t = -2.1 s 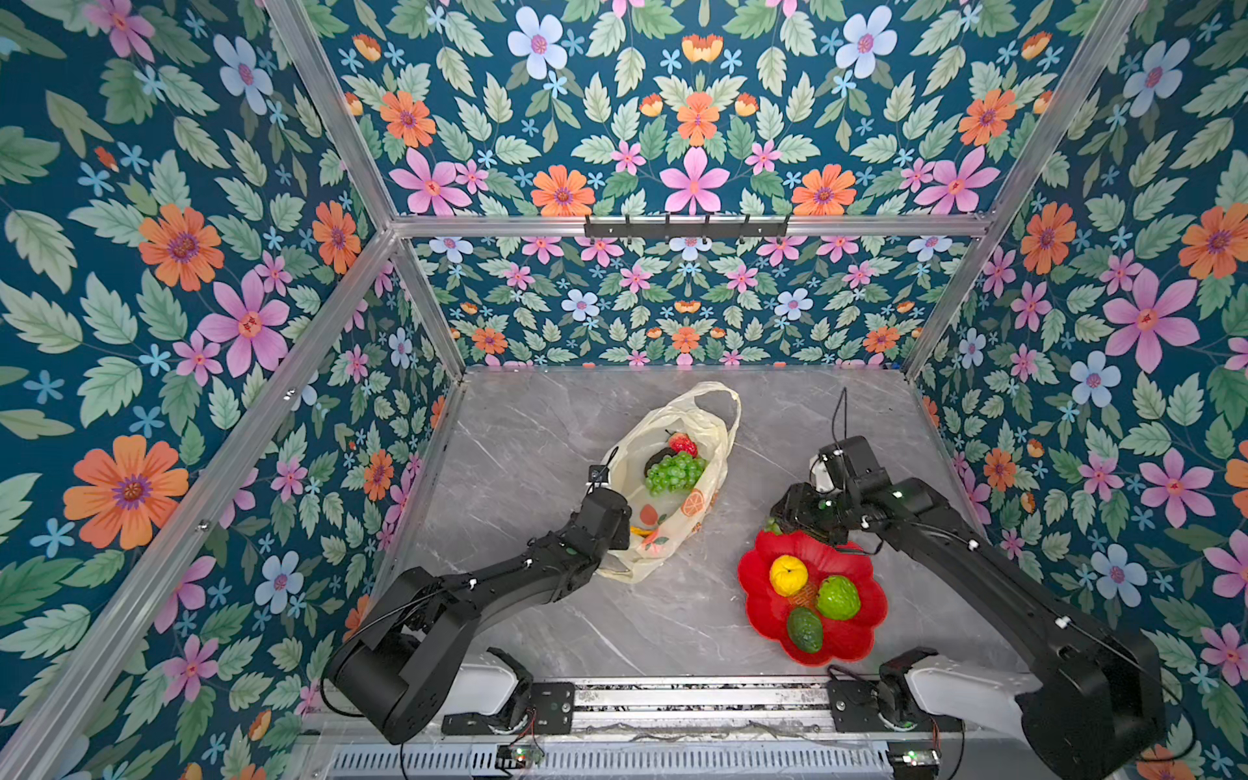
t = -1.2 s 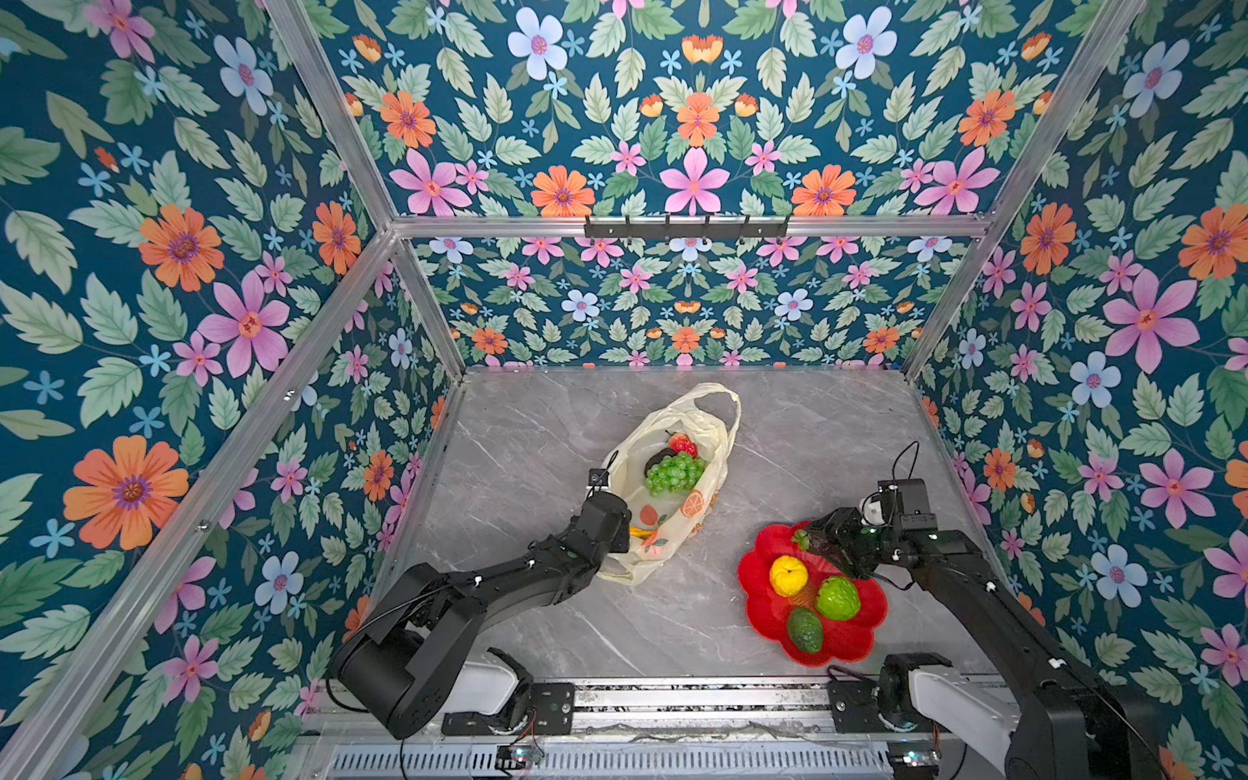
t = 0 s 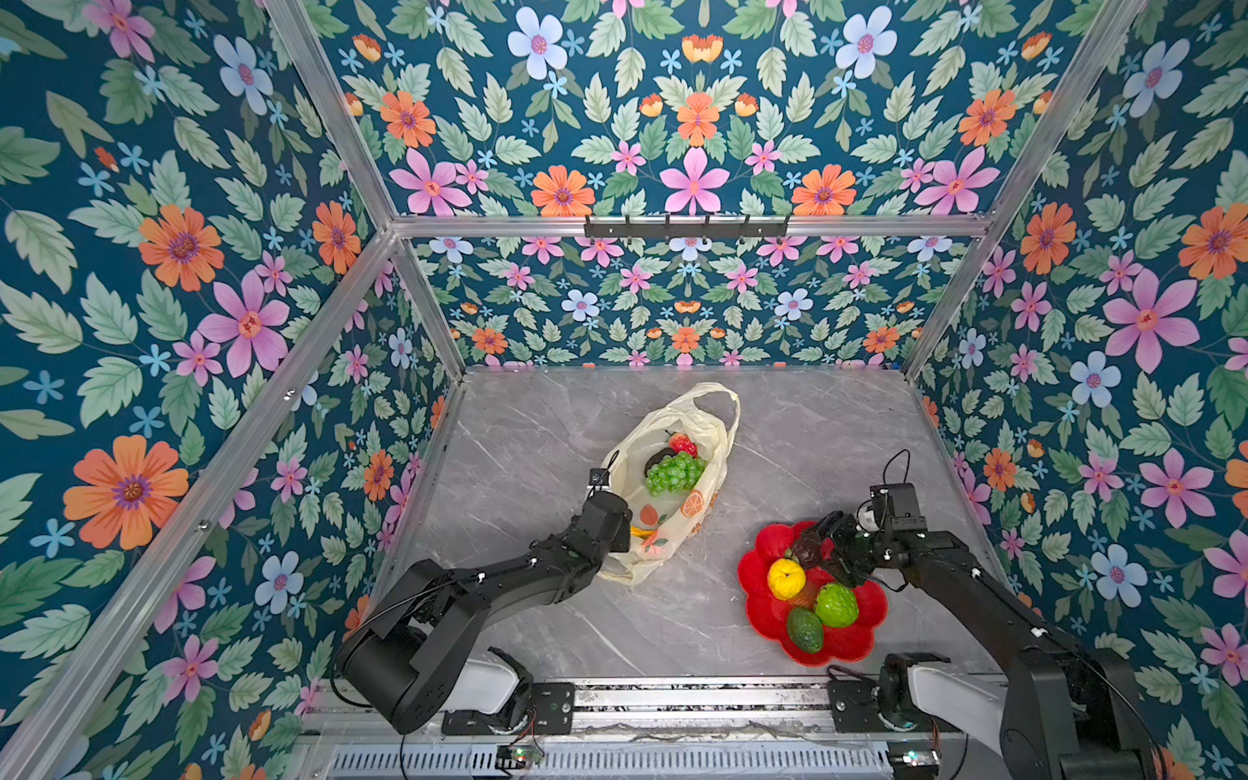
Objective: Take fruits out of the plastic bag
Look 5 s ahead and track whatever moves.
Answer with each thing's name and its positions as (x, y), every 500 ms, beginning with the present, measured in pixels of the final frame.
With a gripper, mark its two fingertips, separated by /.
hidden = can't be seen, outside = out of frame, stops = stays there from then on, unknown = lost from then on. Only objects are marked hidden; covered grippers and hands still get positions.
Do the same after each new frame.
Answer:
black avocado: (661, 462) (661, 462) (661, 462) (661, 462) (660, 464) (656, 466) (654, 467) (652, 469) (654, 468) (671, 478) (696, 499)
robot's right gripper: (802, 533)/(820, 563) (809, 529)/(828, 558) (750, 478)/(778, 490) (678, 451)/(702, 451) (651, 452)/(671, 449) (645, 461)/(665, 455) (638, 466)/(665, 456) (640, 480)/(669, 468) (642, 476)/(662, 468) (642, 468)/(663, 462) (666, 493)/(688, 485)

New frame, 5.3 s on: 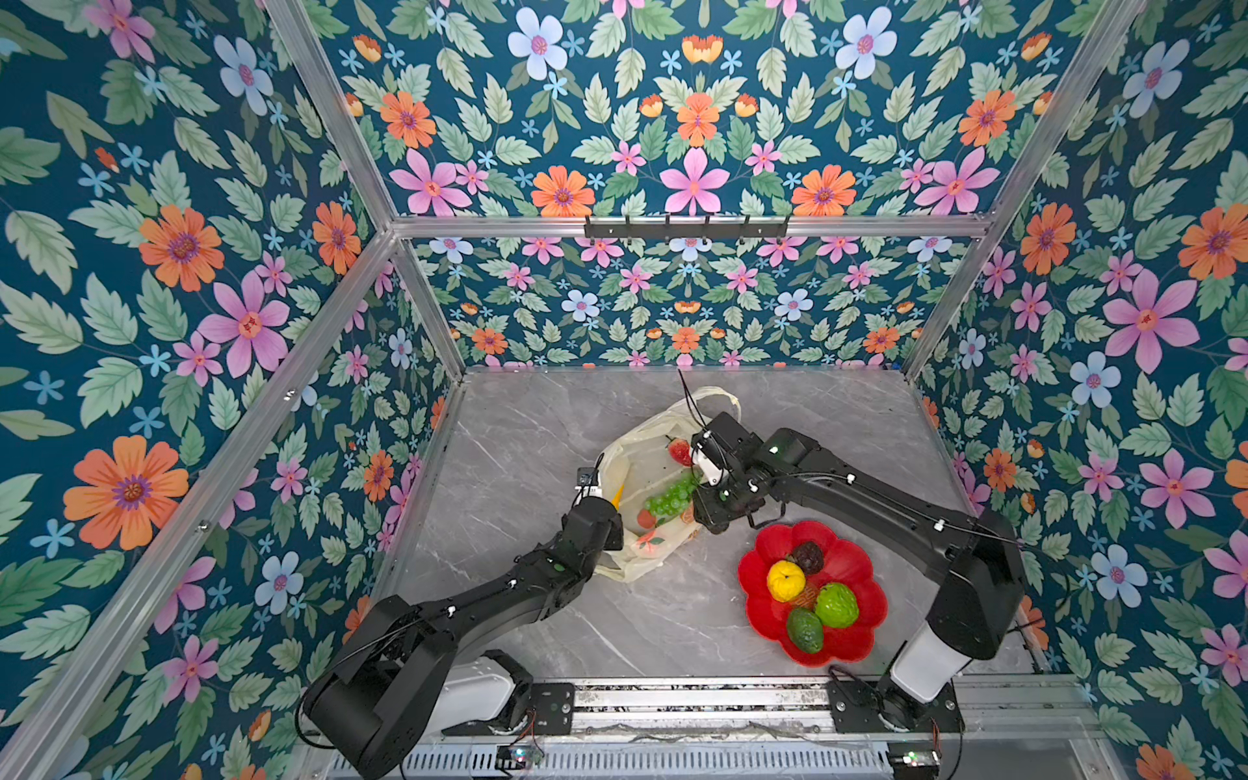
black avocado: (712, 511) (750, 554) (765, 587) (769, 596) stops
robot's right gripper: (697, 516)/(720, 507) (737, 563)/(761, 554) (753, 601)/(777, 592) (759, 608)/(783, 597) (760, 607)/(788, 594) (757, 598)/(785, 585) (725, 534)/(753, 525) (656, 468)/(680, 457) (666, 456)/(692, 444) stops

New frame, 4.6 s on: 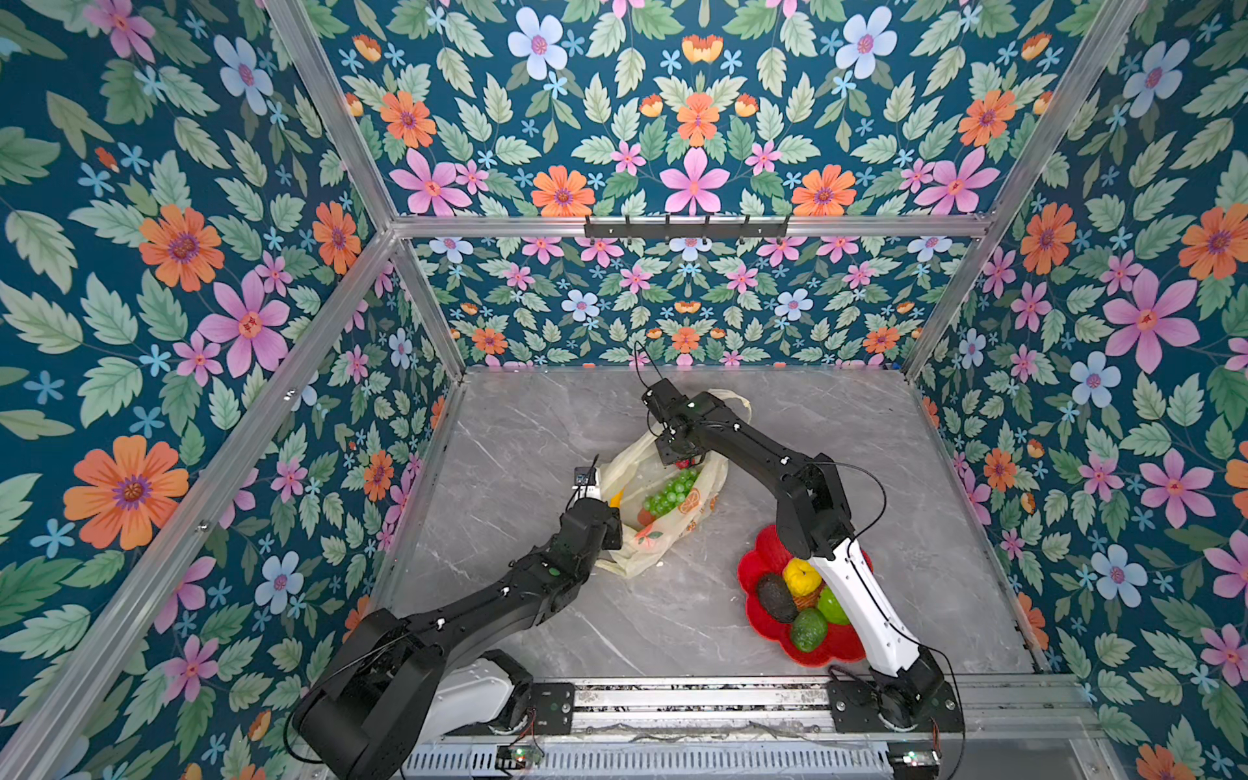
robot's right gripper: (670, 452)/(694, 444) (671, 453)/(690, 447) (662, 451)/(682, 445) (654, 456)/(674, 449) (666, 466)/(686, 460) (727, 506)/(749, 501) (779, 550)/(801, 549) (790, 572)/(811, 571) (790, 580)/(812, 579) (786, 578)/(815, 577) (786, 566)/(821, 565)

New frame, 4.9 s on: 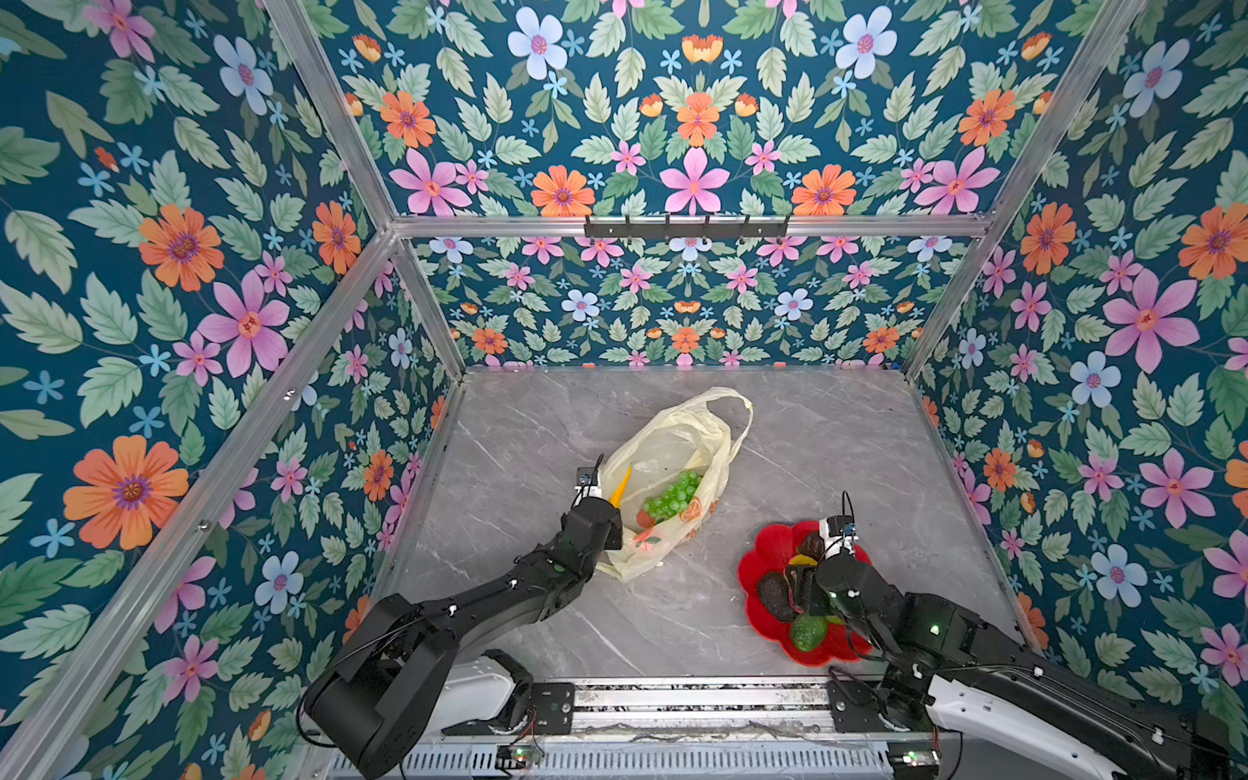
yellow banana: (616, 503) (616, 505) (618, 507) (617, 512) (617, 517) (620, 520) (627, 520) (634, 519) (634, 518) (634, 519) (641, 510)
robot's right gripper: (785, 571)/(820, 571) (755, 520)/(791, 521) (665, 483)/(696, 485) (618, 498)/(640, 498) (610, 505)/(630, 505) (608, 506)/(628, 506) (623, 501)/(640, 500) (622, 497)/(636, 496) (617, 488)/(632, 487) (621, 498)/(634, 497) (622, 483)/(631, 483)

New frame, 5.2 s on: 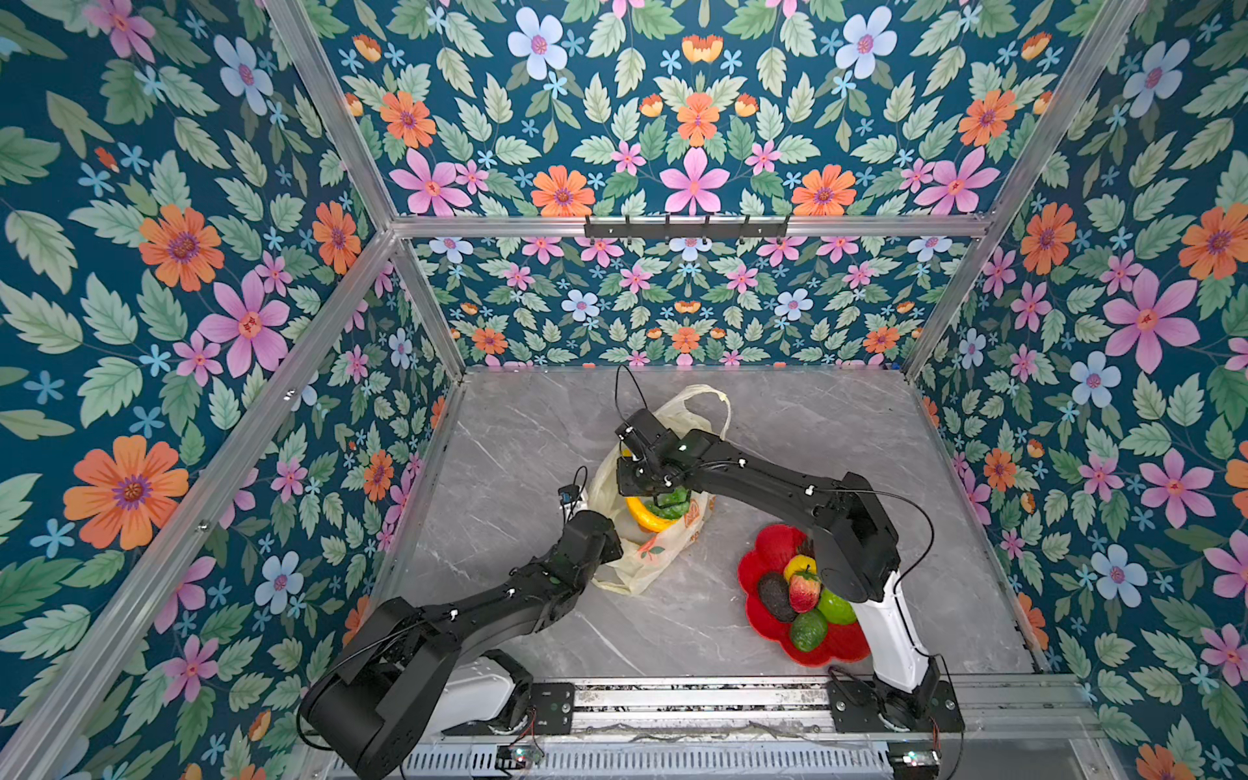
yellow banana: (643, 507) (682, 530) (720, 553) (752, 574) (758, 586) (765, 599) (768, 608) (768, 610) (767, 607) (766, 599) (766, 595)
robot's right gripper: (623, 482)/(631, 482) (626, 480)/(634, 480) (669, 503)/(677, 503) (730, 543)/(740, 544) (739, 558)/(749, 560) (745, 569)/(755, 570) (748, 570)/(758, 571) (748, 572)/(764, 574) (738, 554)/(760, 556) (680, 485)/(702, 486) (677, 487)/(706, 492)

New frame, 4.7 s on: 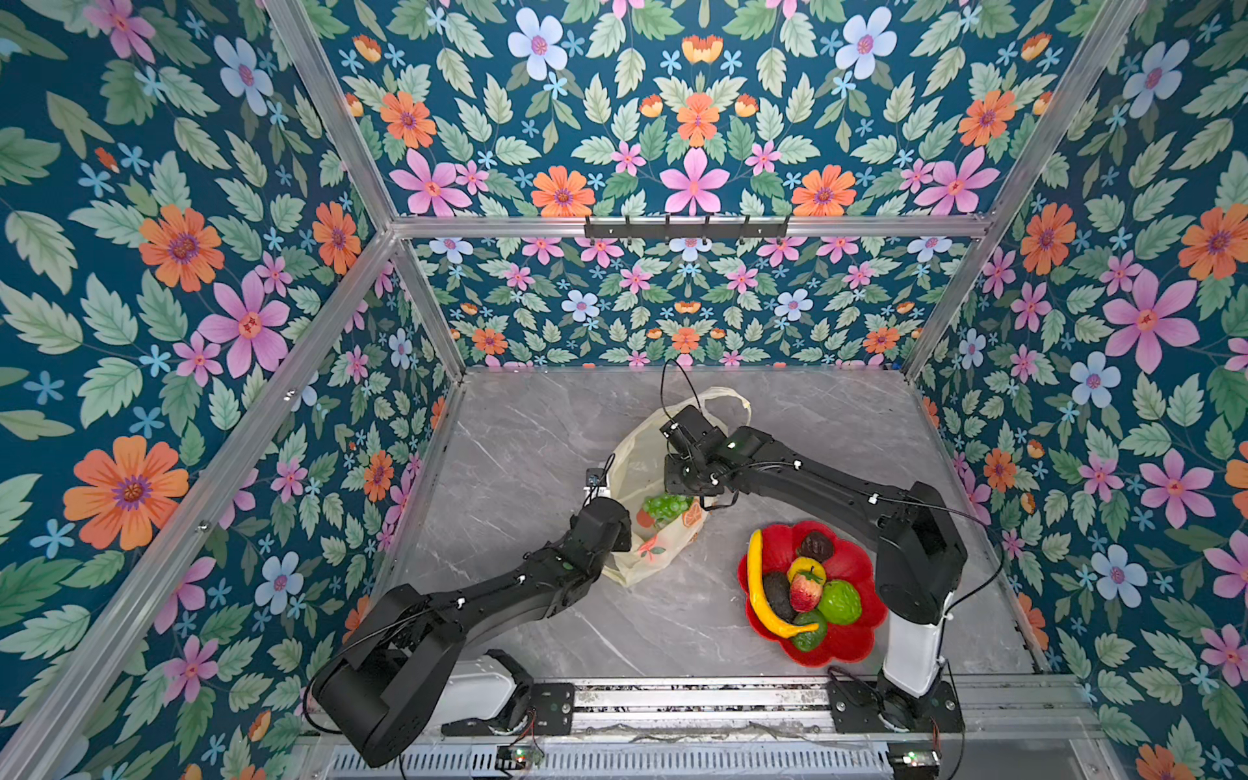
robot's right gripper: (668, 478)/(691, 480) (678, 490)/(710, 499) (669, 479)/(702, 490) (674, 485)/(712, 496) (666, 485)/(706, 497) (661, 484)/(696, 493) (660, 483)/(687, 489) (661, 482)/(678, 486) (662, 470)/(679, 475) (658, 464)/(675, 468) (654, 452)/(671, 455)

